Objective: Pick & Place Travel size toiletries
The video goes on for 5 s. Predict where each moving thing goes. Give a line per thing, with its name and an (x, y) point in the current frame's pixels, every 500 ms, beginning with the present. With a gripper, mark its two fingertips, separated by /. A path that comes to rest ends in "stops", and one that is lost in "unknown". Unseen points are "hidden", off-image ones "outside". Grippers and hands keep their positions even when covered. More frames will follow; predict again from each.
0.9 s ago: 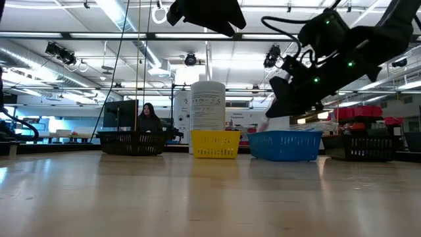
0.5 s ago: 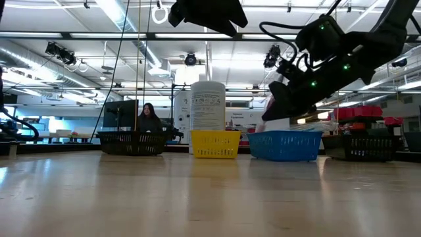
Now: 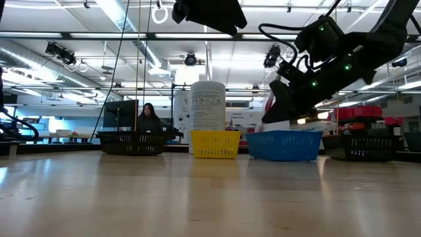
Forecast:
toothbrush in clear packaging: (270, 107) (283, 117) stops
robot's left gripper: (235, 33)/(244, 26) (235, 32)/(243, 26) (235, 32)/(243, 26) (235, 32)/(243, 26) (235, 32)/(244, 26) (238, 29)/(247, 22) outside outside (115, 26)/(113, 20) (98, 7)/outside (98, 23)/(87, 16)
robot's right gripper: (263, 120)/(265, 121) (271, 129)/(273, 129) (261, 127)/(268, 133) (256, 105)/(261, 112) (258, 49)/(257, 61) (267, 32)/(267, 32) (320, 15)/(320, 15) (342, 10)/(342, 10) (346, 16)/(346, 16) (357, 27)/(357, 27) (366, 33)/(366, 33)

